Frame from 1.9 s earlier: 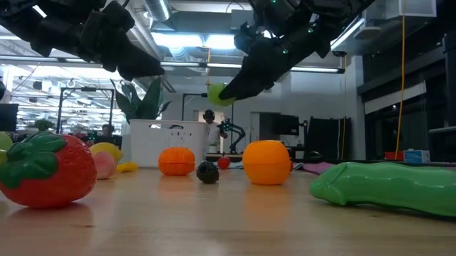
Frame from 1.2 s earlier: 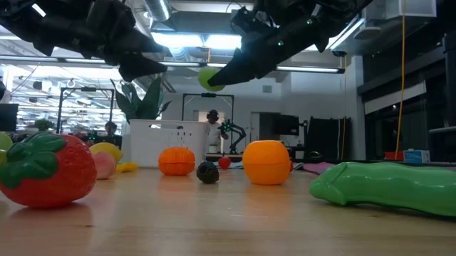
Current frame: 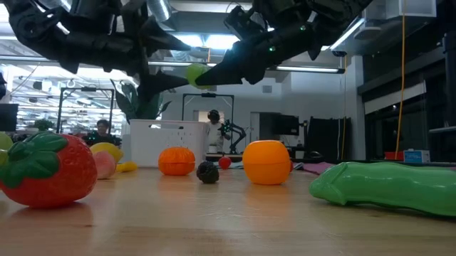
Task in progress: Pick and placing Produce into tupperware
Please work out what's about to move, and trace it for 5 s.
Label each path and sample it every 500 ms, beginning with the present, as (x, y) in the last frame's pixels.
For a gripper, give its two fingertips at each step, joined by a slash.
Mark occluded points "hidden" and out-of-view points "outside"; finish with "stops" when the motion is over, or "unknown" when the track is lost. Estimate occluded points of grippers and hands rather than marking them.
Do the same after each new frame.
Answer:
green toy lime: (200, 76) (200, 76) (200, 76) (200, 76) (199, 73) (199, 73) (187, 62) (171, 57) (168, 64) (165, 80) (161, 91)
robot's left gripper: (190, 82)/(190, 51) (205, 87)/(207, 55) (206, 86)/(208, 66) (206, 85)/(208, 66) (206, 83)/(206, 64) (206, 83)/(205, 66) (195, 60)/(192, 45) (177, 63)/(176, 51) (176, 68)/(175, 58) (170, 85)/(171, 79) (165, 98)/(166, 95)
robot's right gripper: (197, 82)/(199, 80) (198, 82)/(199, 80) (198, 83)/(199, 81) (198, 84)/(200, 82) (201, 91)/(203, 89) (204, 97)/(208, 94) (222, 90)/(224, 93) (209, 62)/(213, 70) (212, 43)/(213, 57) (245, 36)/(243, 50) (247, 50)/(246, 62)

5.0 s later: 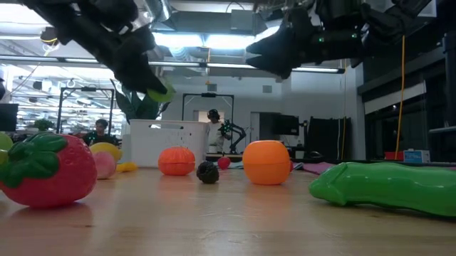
green toy lime: (161, 91) (172, 105) (164, 122) hidden hidden hidden hidden hidden hidden hidden hidden
robot's left gripper: (165, 98)/(166, 95) (175, 113)/(176, 112) (166, 130)/(166, 131) (164, 138)/(163, 139) (170, 137)/(170, 139) (183, 90)/(183, 87) (159, 69)/(155, 62) (150, 79)/(145, 70) stops
robot's right gripper: (247, 50)/(246, 62) (248, 61)/(248, 73) (249, 63)/(248, 74) (249, 63)/(249, 74) (249, 65)/(249, 76) (252, 75)/(252, 85) (251, 119)/(250, 125) (227, 142)/(228, 142) (224, 157)/(226, 156) (224, 158)/(226, 157) (227, 161)/(229, 159)

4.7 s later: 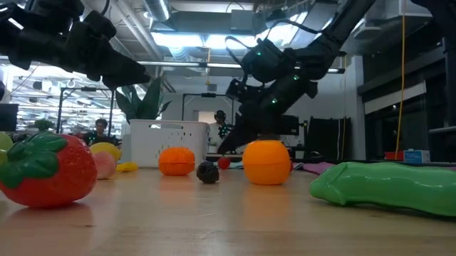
red toy cherry: (224, 163) (224, 163) (224, 163) (223, 163) (222, 163) (223, 159) (225, 148) (228, 137) (242, 114) (254, 86) (239, 69)
robot's left gripper: (150, 79)/(145, 70) (150, 79)/(145, 71) (150, 79)/(145, 71) (150, 79)/(145, 71) (150, 79)/(145, 71) (150, 79)/(145, 71) (150, 79)/(145, 71) (150, 79)/(145, 70) (149, 78)/(144, 69) (151, 69)/(145, 59) (153, 60)/(146, 48)
robot's right gripper: (220, 152)/(222, 151) (225, 168)/(228, 165) (221, 169)/(223, 166) (221, 169)/(223, 166) (222, 169)/(223, 167) (221, 168)/(223, 167) (221, 165)/(222, 164) (228, 142)/(230, 142) (239, 117)/(240, 117) (255, 88)/(255, 91) (241, 71)/(241, 75)

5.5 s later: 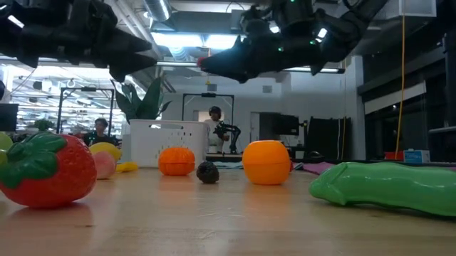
red toy cherry: (203, 63) (199, 63) (198, 62) (198, 61) (198, 61) (199, 63) (197, 68) (190, 76) (184, 85) (178, 94) hidden
robot's left gripper: (158, 60)/(152, 47) (172, 60)/(167, 45) (190, 61)/(188, 47) (196, 62)/(194, 51) (195, 58)/(195, 55) (195, 58)/(195, 58) (195, 58)/(195, 58) (195, 64)/(195, 64) (183, 70)/(183, 70) (175, 87)/(175, 87) (178, 93)/(178, 93)
robot's right gripper: (201, 64)/(201, 67) (197, 64)/(197, 68) (197, 63)/(197, 66) (197, 62)/(197, 66) (197, 62)/(197, 66) (197, 62)/(197, 66) (198, 63)/(198, 70) (196, 67)/(201, 76) (204, 83)/(211, 93) (217, 110)/(227, 114) (222, 113)/(231, 116)

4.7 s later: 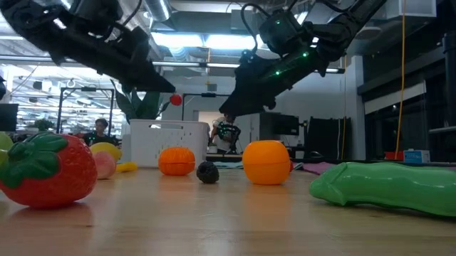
robot's left gripper: (175, 89)/(175, 89) (181, 101)/(181, 101) (185, 117)/(185, 117) (187, 132)/(187, 132) (186, 132)/(187, 132) (188, 120)/(190, 121) (173, 73)/(174, 72) (149, 60)/(148, 58) stops
robot's right gripper: (220, 111)/(231, 115) (222, 113)/(231, 116) (223, 115)/(232, 117) (223, 115)/(232, 117) (223, 115)/(232, 117) (223, 114)/(232, 117) (238, 86)/(244, 93) (277, 109)/(283, 115) (282, 112)/(289, 119) (286, 158)/(298, 156) (281, 178)/(295, 174)

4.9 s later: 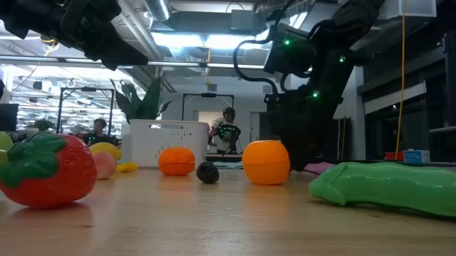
small red toy fruit: (287, 166) (287, 166) (287, 166) (287, 166) (287, 166) (287, 166) hidden hidden hidden hidden (217, 111)
robot's right gripper: (282, 177)/(296, 173) (276, 178)/(291, 174) (273, 176)/(290, 174) (282, 181)/(294, 179) (287, 183)/(299, 181) (289, 184)/(300, 182) (292, 183)/(299, 182) (292, 183)/(297, 182) (282, 171)/(286, 172) (250, 151)/(253, 152) (214, 111)/(217, 113)

